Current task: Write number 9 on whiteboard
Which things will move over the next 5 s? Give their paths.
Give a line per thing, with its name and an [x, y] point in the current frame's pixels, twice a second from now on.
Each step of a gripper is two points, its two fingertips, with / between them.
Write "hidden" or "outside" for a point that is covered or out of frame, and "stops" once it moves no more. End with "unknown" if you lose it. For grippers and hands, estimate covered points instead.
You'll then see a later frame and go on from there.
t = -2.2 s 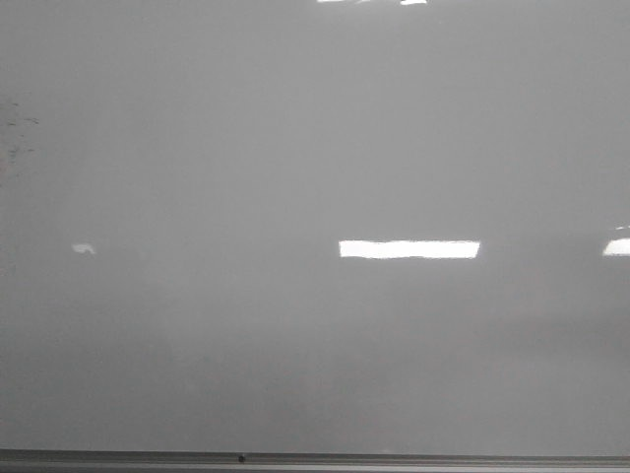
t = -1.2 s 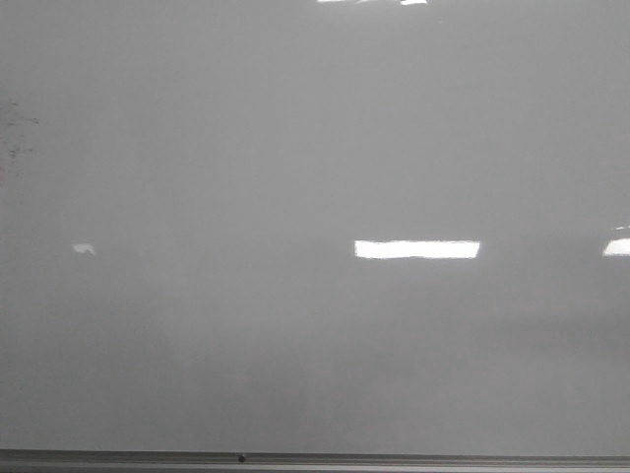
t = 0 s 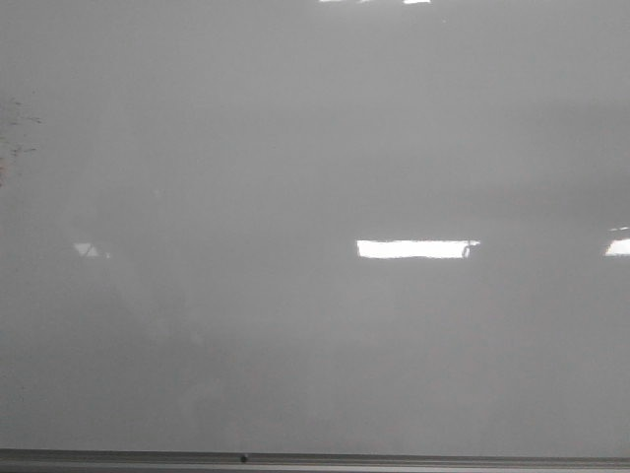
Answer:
black and white marker with taped red magnet: hidden hidden hidden hidden hidden [18, 132] [113, 107] [133, 98] [201, 106] [284, 118] [366, 128]
left gripper: outside outside outside [9, 199]/[0, 194] [7, 185]/[0, 180] [15, 178]/[0, 153] [80, 185]/[57, 136] [99, 189]/[71, 133] outside outside outside
right gripper: outside outside outside outside outside outside outside [212, 15]/[246, 44] [263, 39]/[293, 67] [327, 68]/[352, 96] [389, 95]/[408, 122]

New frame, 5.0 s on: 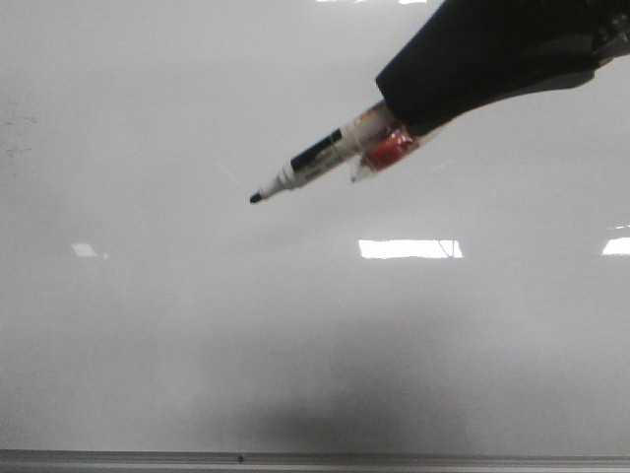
black and white marker with taped red magnet: [366, 130] [364, 61] [367, 108] [301, 148] [340, 212] [358, 227] [255, 95] [62, 41] [26, 30] [26, 29] [15, 37]
right gripper: [389, 97]/[408, 123] [384, 41]/[395, 58] [379, 91]/[389, 105] [310, 134]/[321, 145] [350, 197]/[361, 210] [370, 211]/[384, 227] [283, 71]/[308, 97] [128, 8]/[163, 38] outside outside outside

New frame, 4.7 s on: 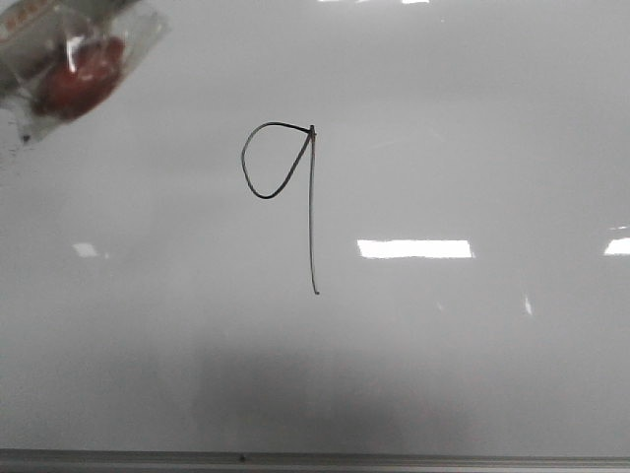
black and white marker with taped red magnet: [31, 34] [5, 39] [0, 133] [0, 157] stops
left gripper: outside outside [20, 150]/[0, 143] [28, 164]/[0, 159] outside outside outside outside outside outside outside

